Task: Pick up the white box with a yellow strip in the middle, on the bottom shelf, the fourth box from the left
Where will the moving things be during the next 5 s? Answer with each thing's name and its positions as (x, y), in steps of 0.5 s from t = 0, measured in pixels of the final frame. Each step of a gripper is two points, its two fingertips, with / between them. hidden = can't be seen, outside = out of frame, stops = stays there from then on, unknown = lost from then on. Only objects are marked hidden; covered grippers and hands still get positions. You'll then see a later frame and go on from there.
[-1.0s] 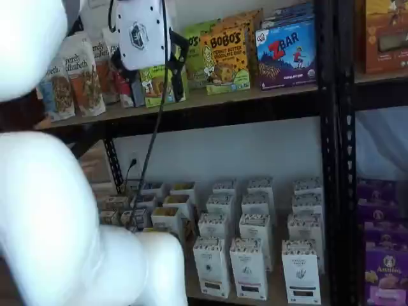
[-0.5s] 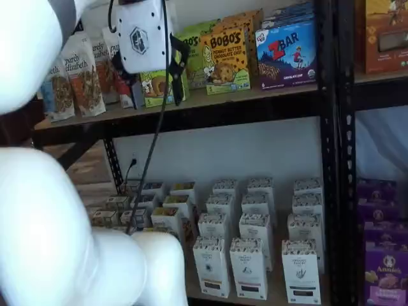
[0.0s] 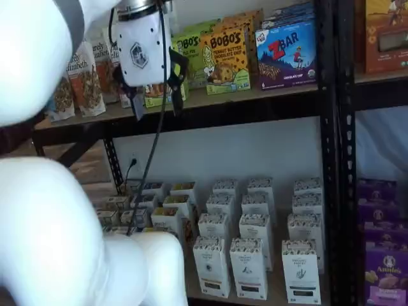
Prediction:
gripper: (140, 111)/(177, 108) (146, 133)/(181, 129) (152, 153)/(185, 150) (160, 171)/(191, 168) (166, 185)/(195, 183) (172, 191)/(199, 189) (178, 197)/(204, 194) (186, 209)/(212, 207) (188, 221)/(213, 220) (188, 227)/(213, 226) (190, 230)/(214, 229)

